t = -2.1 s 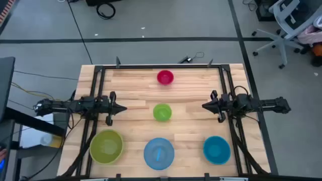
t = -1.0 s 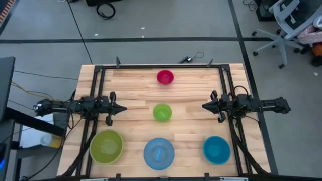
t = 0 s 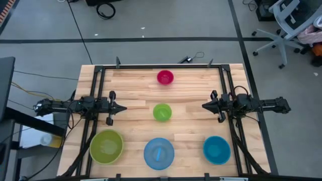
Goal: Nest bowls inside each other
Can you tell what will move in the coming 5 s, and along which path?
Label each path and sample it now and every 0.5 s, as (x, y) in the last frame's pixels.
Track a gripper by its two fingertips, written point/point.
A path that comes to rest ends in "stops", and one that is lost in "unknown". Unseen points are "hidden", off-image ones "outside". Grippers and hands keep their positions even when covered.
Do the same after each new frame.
large olive green bowl: (107, 147) (107, 147) (107, 147) (107, 147) (107, 147) (107, 147) (107, 146) (120, 147) (123, 147) stops
robot's left gripper: (127, 109)/(127, 109) (126, 108)/(126, 108) (125, 92)/(125, 92) (127, 93)/(127, 93) (117, 115)/(118, 119) (112, 124)/(111, 130) (111, 127)/(110, 131) (120, 129)/(120, 131) (121, 127)/(121, 132) (113, 130)/(113, 136) (122, 122)/(122, 129)
robot's right gripper: (202, 106)/(202, 105) (202, 106)/(202, 105) (211, 81)/(211, 80) (213, 77)/(213, 77) (186, 92)/(187, 92) (170, 104)/(171, 103) (180, 106)/(183, 104) (213, 125)/(215, 121) (217, 141)/(218, 134) (213, 140)/(215, 134) (176, 136)/(180, 133)

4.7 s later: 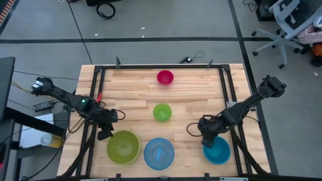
translucent blue bowl: (159, 153) (159, 153) (158, 146) (155, 130) (145, 126) (135, 134) (128, 144) (124, 150) stops
teal bowl: (217, 150) (217, 150) (217, 150) (217, 150) (217, 150) (217, 150) (217, 150) (217, 150) (217, 150) (215, 147) (203, 136)
robot's left gripper: (114, 130)/(113, 136) (123, 121)/(124, 127) (127, 120)/(128, 126) (145, 112)/(147, 118) (142, 110)/(142, 111) (127, 131)/(127, 131) (123, 136)/(123, 138) (118, 131)/(119, 137) (123, 129)/(125, 134) (124, 127)/(126, 132) (129, 122)/(131, 126)
robot's right gripper: (203, 139)/(206, 134) (169, 141)/(172, 137) (168, 141)/(168, 140) (165, 114)/(165, 113) (160, 109)/(162, 106) (169, 93)/(173, 88) (171, 107)/(175, 102) (182, 119)/(185, 113) (193, 125)/(197, 121) (216, 134)/(220, 130) (217, 141)/(220, 137)

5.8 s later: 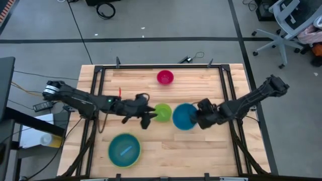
teal bowl: (186, 117) (179, 101) (175, 95) (169, 96) (162, 99) (149, 108) (120, 136) (123, 150) stops
small lime green bowl: (162, 112) (162, 112) (162, 112) (162, 112) (162, 112) (162, 112) (162, 112) (162, 112) (162, 111) (162, 107) (163, 103)
robot's left gripper: (156, 109)/(158, 113) (161, 95)/(165, 102) (160, 88)/(164, 94) (161, 88)/(164, 92) (157, 88)/(161, 91) (147, 96)/(148, 96) (119, 130)/(119, 131) (127, 138)/(127, 141) (122, 135)/(123, 144) (128, 121)/(132, 129) (144, 103)/(149, 109)
robot's right gripper: (194, 112)/(195, 112) (188, 95)/(189, 95) (183, 90)/(183, 90) (182, 90)/(182, 89) (174, 93)/(174, 93) (176, 86)/(179, 84) (178, 88)/(181, 86) (173, 101)/(177, 99) (169, 112)/(172, 110) (169, 113)/(170, 113) (167, 103)/(167, 103)

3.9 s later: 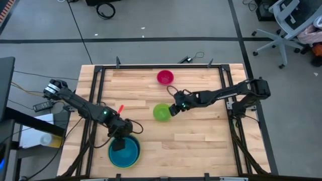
small lime green bowl: (162, 112) (162, 108) (163, 104) (163, 100) (159, 100) (149, 106) (131, 125) (121, 143) (123, 150) stops
small pink bowl: (165, 77) (165, 77) (165, 77) (165, 77) (165, 77) (165, 77) (165, 77) (165, 77) (164, 82) (159, 96) (149, 110)
robot's left gripper: (122, 137)/(123, 146) (127, 124)/(130, 132) (141, 106)/(146, 112) (147, 98)/(153, 104) (146, 91)/(152, 95) (144, 97)/(144, 97) (125, 118)/(125, 118) (119, 136)/(119, 136) (120, 137)/(121, 141) (128, 113)/(132, 118) (143, 99)/(148, 103)
robot's right gripper: (170, 109)/(174, 108) (169, 114)/(171, 113) (167, 106)/(167, 106) (169, 94)/(169, 94) (165, 93)/(165, 93) (159, 95)/(162, 93) (172, 73)/(177, 72) (172, 78)/(176, 78) (171, 81)/(172, 81) (163, 94)/(163, 94) (160, 102)/(160, 101)

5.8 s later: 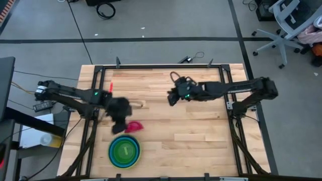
small pink bowl: (133, 127) (136, 117) (139, 108) (141, 99) (146, 104) (150, 109) (154, 109) (157, 110) (157, 110) (160, 109) (160, 109)
robot's left gripper: (127, 128)/(127, 128) (125, 118)/(125, 118) (123, 98)/(125, 100) (135, 91)/(136, 91) (147, 100)/(148, 100) (139, 106)/(140, 107) (145, 109)/(145, 110) (148, 113)/(148, 113) (146, 107)/(147, 110) (152, 109)/(153, 113) (153, 108)/(153, 112)
robot's right gripper: (167, 93)/(170, 90) (172, 91)/(175, 88) (157, 106)/(160, 104) (167, 101)/(171, 99) (167, 101)/(170, 99) (167, 105)/(170, 104) (170, 106)/(173, 106) (176, 108)/(177, 108) (170, 111)/(170, 111) (168, 108)/(168, 108) (168, 107)/(168, 107)

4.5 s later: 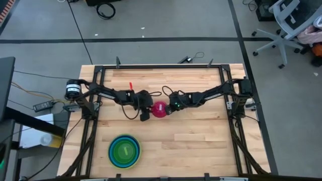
small pink bowl: (160, 109) (160, 109) (161, 109) (155, 110) (134, 111) (126, 106) (124, 96) (121, 93) (119, 94) (120, 93) (127, 97)
robot's left gripper: (152, 109)/(153, 113) (153, 108)/(153, 112) (160, 104)/(160, 109) (159, 94)/(160, 99) (158, 99)/(159, 104) (134, 102)/(137, 106) (124, 100)/(126, 103) (136, 108)/(138, 111) (125, 92)/(127, 95) (118, 84)/(120, 86) (121, 87)/(124, 89)
robot's right gripper: (168, 108)/(168, 108) (168, 107)/(168, 107) (164, 100)/(164, 100) (160, 115)/(160, 115) (160, 111)/(160, 111) (160, 113)/(161, 112) stops

